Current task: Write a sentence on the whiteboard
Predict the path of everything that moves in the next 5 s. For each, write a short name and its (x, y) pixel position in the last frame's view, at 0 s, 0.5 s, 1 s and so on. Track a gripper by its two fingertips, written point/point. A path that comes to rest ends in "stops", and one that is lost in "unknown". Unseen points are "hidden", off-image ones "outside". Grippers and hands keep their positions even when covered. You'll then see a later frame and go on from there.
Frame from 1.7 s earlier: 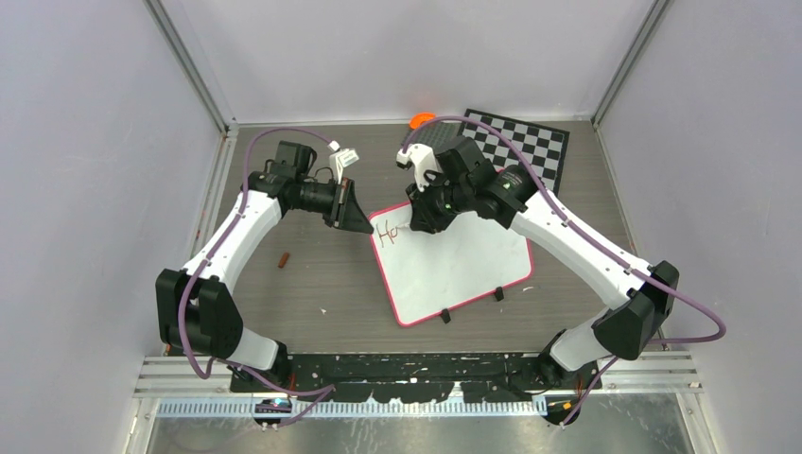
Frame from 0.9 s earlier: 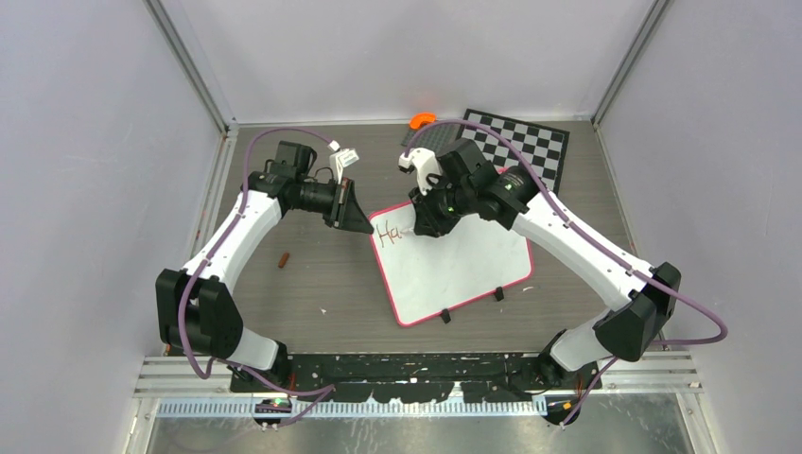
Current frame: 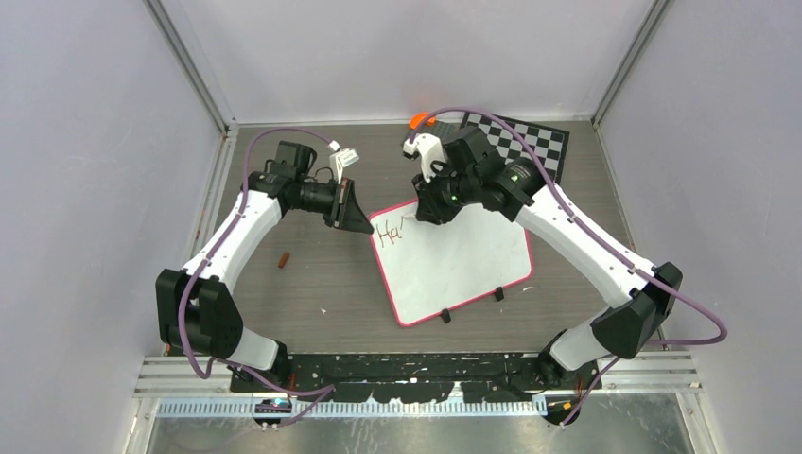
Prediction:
white marker pen: (420, 217) (418, 229) (418, 237) (422, 226) (423, 227) (422, 231) (423, 231) (425, 224) (426, 219) (425, 234) (426, 233)
robot's right gripper: (419, 216)/(422, 214) (422, 238)/(424, 236) (416, 235)/(418, 232) (420, 224)/(423, 222) (424, 225)/(426, 222) (422, 230)/(425, 227) (422, 231)/(424, 229) (424, 224)/(427, 222) (426, 216)/(428, 213) (428, 238)/(430, 235) (423, 231)/(426, 228)

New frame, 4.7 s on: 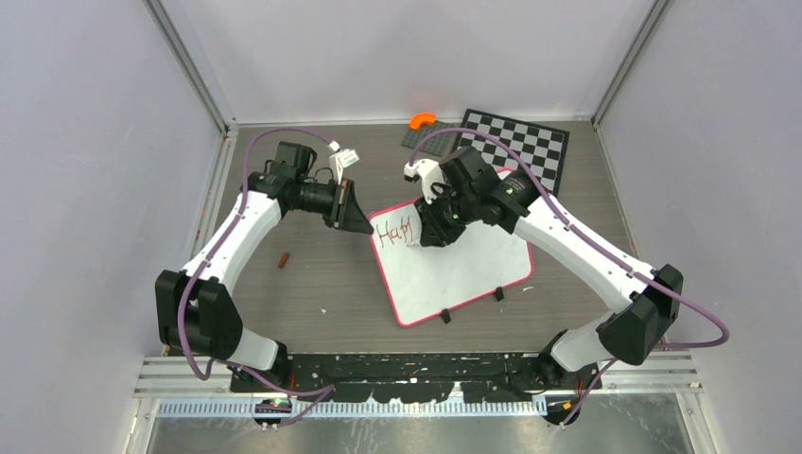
white marker pen: (425, 243) (428, 226) (431, 222) (432, 227) (428, 230) (434, 225) stops
robot's right gripper: (424, 242)/(426, 239) (427, 226)/(430, 224) (431, 220)/(433, 218) (432, 227)/(435, 224) (427, 231)/(429, 229) (433, 225)/(435, 223) (435, 223)/(438, 220) (434, 224)/(436, 221) (433, 222)/(436, 219) (435, 220)/(438, 218) (435, 227)/(438, 224)

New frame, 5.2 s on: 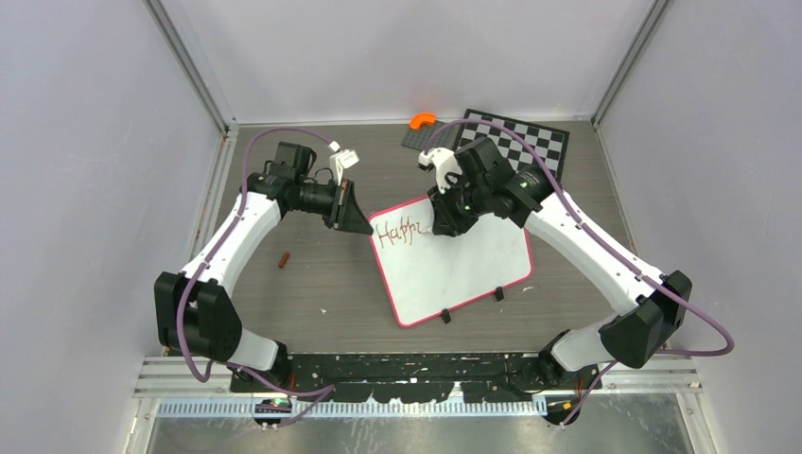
white marker pen: (436, 231) (435, 225) (435, 220) (439, 221) (440, 228) (441, 225) (443, 220) (445, 225) (449, 218) (446, 218) (449, 225)
robot's right gripper: (437, 230)/(439, 227) (436, 219)/(438, 216) (435, 220)/(437, 217) (438, 219)/(441, 216) (439, 228)/(442, 225) (439, 223)/(442, 220) (443, 220)/(446, 218) (444, 224)/(447, 222) (448, 219)/(451, 216) (444, 215)/(447, 213) (448, 224)/(451, 222)

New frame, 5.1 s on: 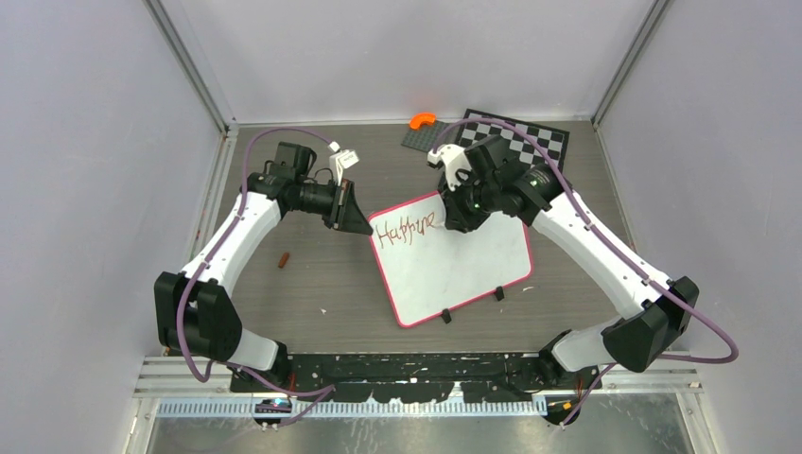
white marker pen: (450, 226) (456, 218) (452, 212) (460, 217) (455, 228) (466, 215) (465, 212) (465, 215) (468, 221) (465, 224) (479, 217)
robot's right gripper: (449, 225)/(452, 222) (455, 217)/(458, 215) (452, 212)/(455, 209) (458, 218)/(461, 216) (457, 226)/(460, 224) (463, 218)/(466, 216) (464, 210)/(467, 208) (464, 214)/(467, 212) (469, 220)/(472, 217) (461, 225)/(464, 223) (484, 215)/(487, 213)

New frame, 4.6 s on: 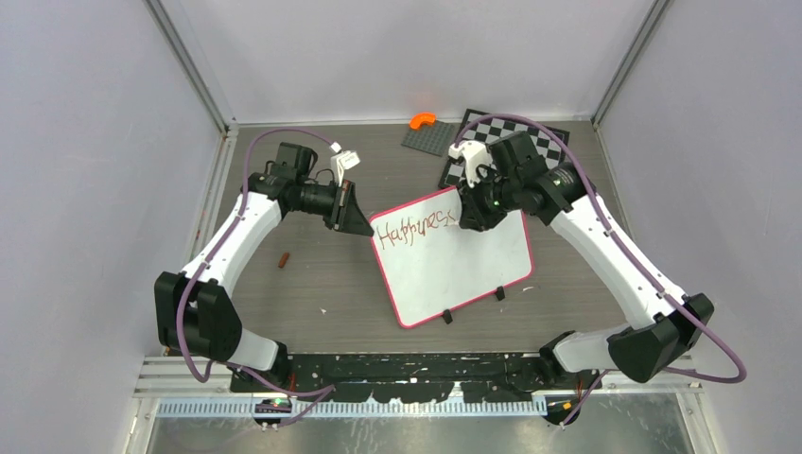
white marker pen: (464, 225) (483, 215) (479, 207) (480, 213) (478, 204) (478, 202) (481, 204) (484, 207) (484, 215) (484, 204) (489, 213)
robot's right gripper: (463, 224)/(466, 221) (483, 215)/(486, 213) (478, 208)/(481, 206) (478, 214)/(481, 212) (477, 203)/(480, 201) (476, 203)/(480, 201) (482, 203)/(486, 201) (482, 209)/(485, 207) (484, 214)/(487, 212) (485, 203)/(488, 201) (488, 214)/(491, 212)

